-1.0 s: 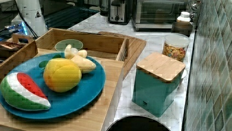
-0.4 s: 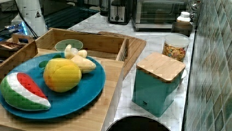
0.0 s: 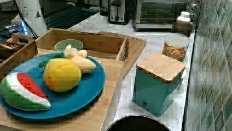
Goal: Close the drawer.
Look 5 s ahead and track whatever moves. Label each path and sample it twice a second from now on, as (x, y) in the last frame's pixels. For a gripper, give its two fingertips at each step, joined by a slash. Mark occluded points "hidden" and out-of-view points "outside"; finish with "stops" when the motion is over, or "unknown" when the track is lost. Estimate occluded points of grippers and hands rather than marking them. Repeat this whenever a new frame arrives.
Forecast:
wooden drawer: (82, 51) (82, 51) (82, 51) (82, 51) (82, 51) (82, 51) (79, 55) (75, 60) (71, 66) hidden hidden
black robot gripper: outside outside (112, 23)/(113, 22) (107, 27)/(109, 26) (100, 34)/(101, 33) (94, 39)/(95, 38) (90, 44)/(92, 42) (87, 48)/(89, 47) (84, 53)/(86, 52) (81, 56)/(82, 55) (77, 60)/(79, 59)

